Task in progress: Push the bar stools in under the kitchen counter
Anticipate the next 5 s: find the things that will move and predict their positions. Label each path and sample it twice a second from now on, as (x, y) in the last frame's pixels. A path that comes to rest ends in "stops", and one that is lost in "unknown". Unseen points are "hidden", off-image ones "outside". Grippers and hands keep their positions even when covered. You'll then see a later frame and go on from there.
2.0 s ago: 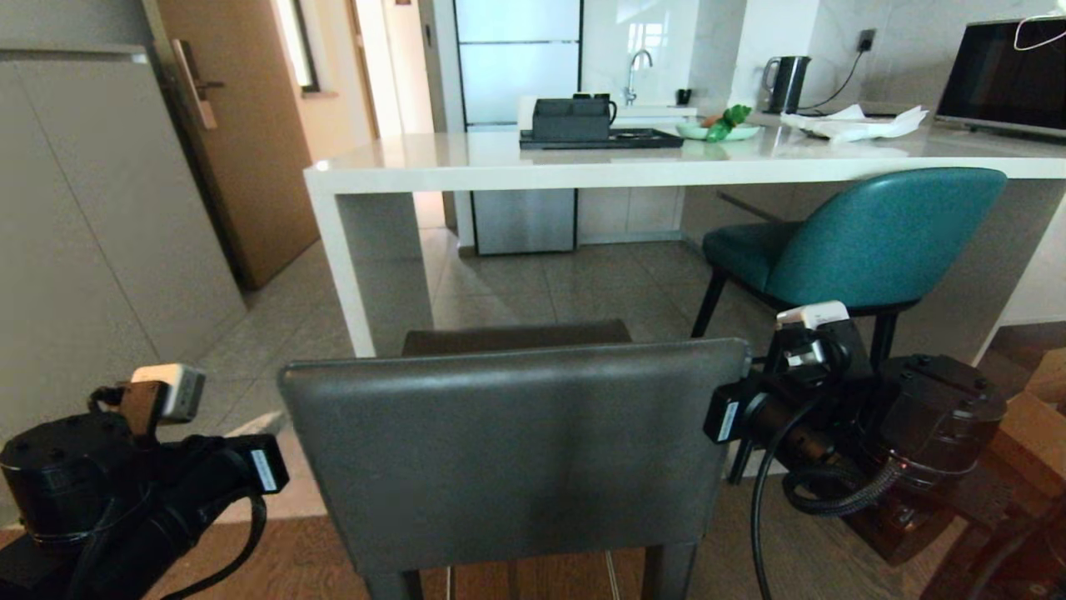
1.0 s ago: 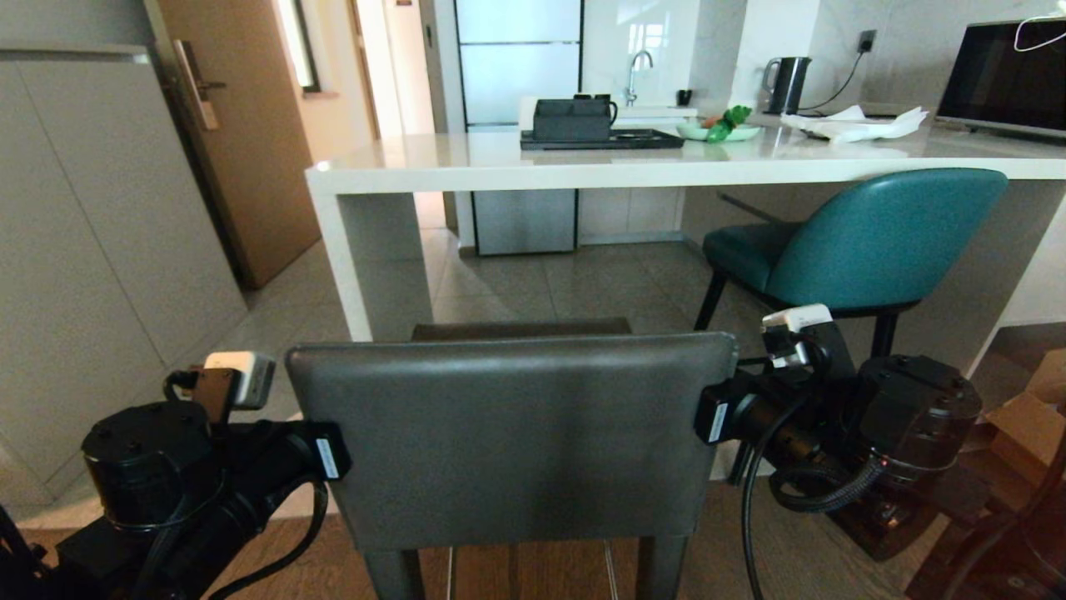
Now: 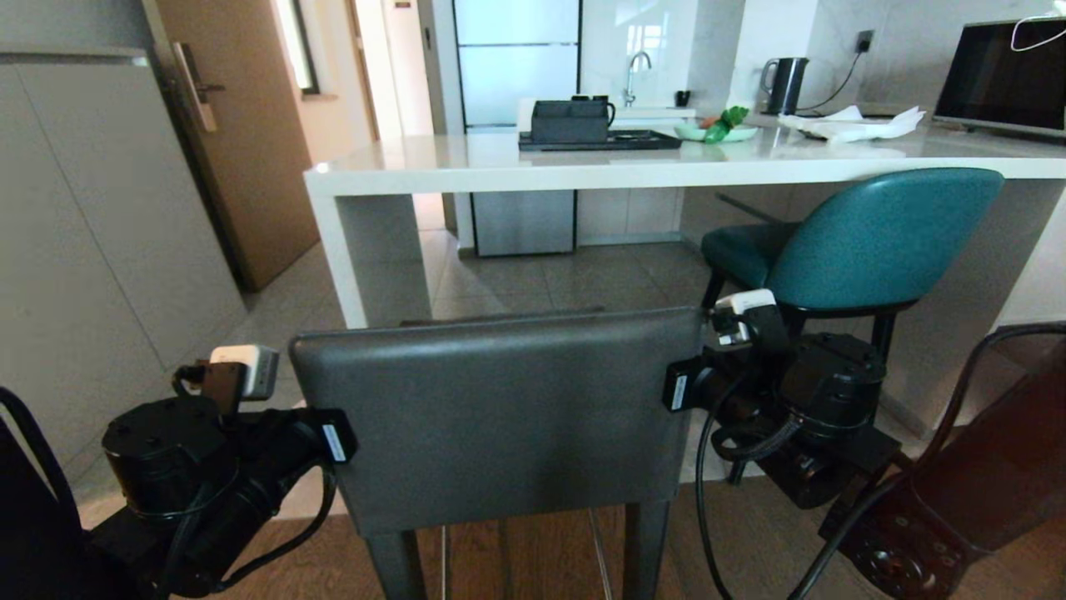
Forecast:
gray leather bar stool: (498, 442) (507, 434) (514, 428) (520, 423) (517, 425) (518, 425) (518, 425) (516, 426) (514, 426) stops
robot's left gripper: (331, 401) (349, 397) (368, 380) (368, 376) (364, 381) (364, 381) (364, 379) (363, 377) (359, 380) (347, 395) (319, 422)
robot's right gripper: (667, 348) (674, 349) (670, 350) (669, 336) (669, 340) (669, 340) (670, 340) (669, 338) (665, 341) (680, 347) (711, 362)

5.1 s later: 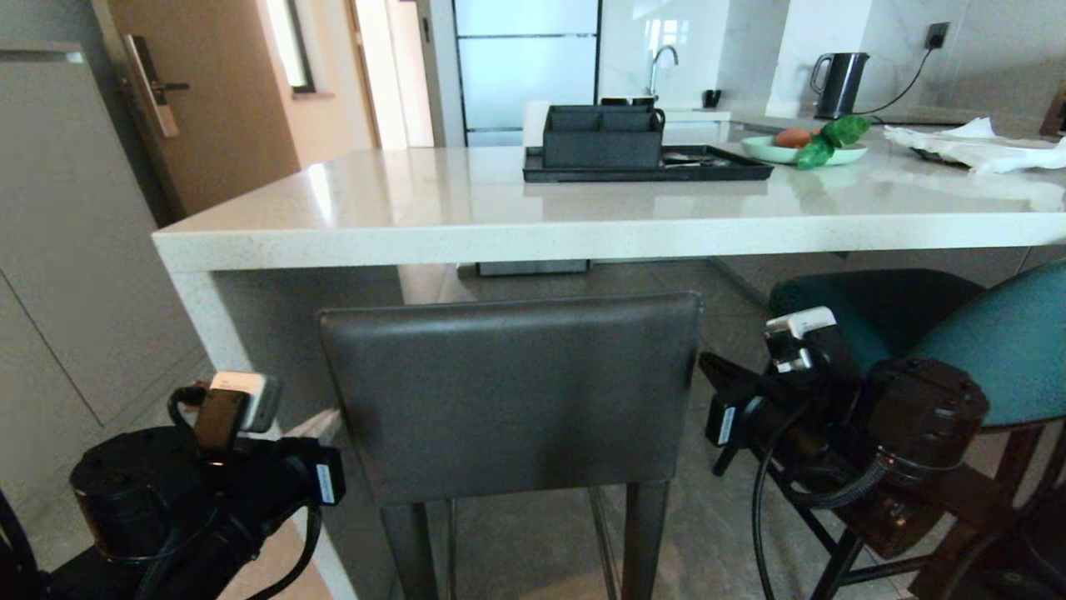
gray leather bar stool: (511, 433) (511, 433) (511, 433) (511, 433) (511, 433) (511, 433) (511, 428) (512, 414) (492, 404) (429, 405) (379, 405)
robot's left gripper: (314, 425) (273, 432) (150, 419) outside outside outside stops
robot's right gripper: (716, 364) (763, 381) (913, 379) (821, 225) outside stops

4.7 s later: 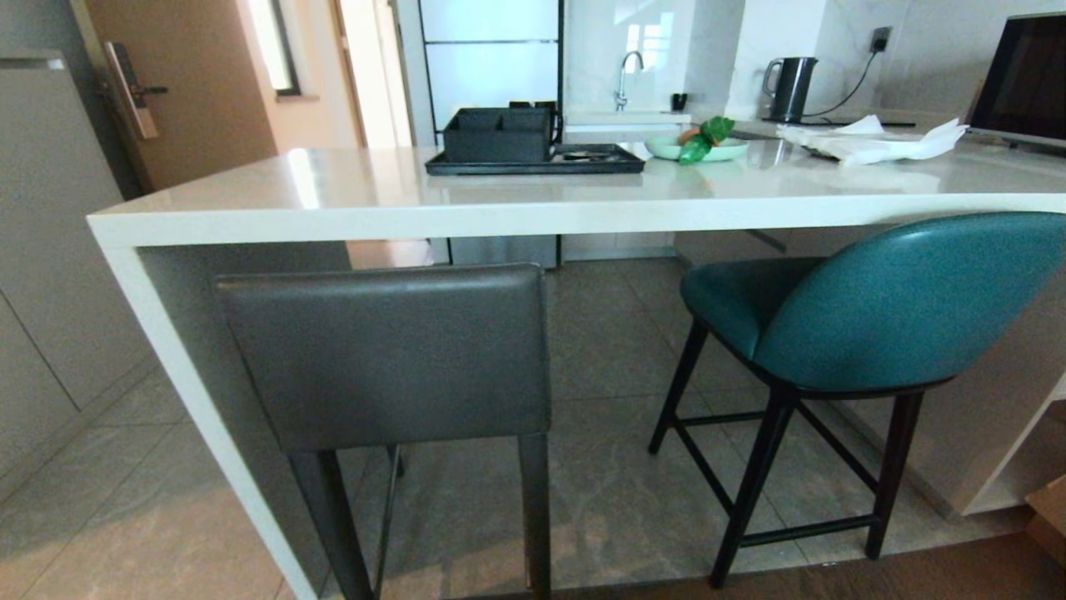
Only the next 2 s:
gray leather bar stool: (395, 405) (365, 405) (368, 430) (382, 458) (391, 477)

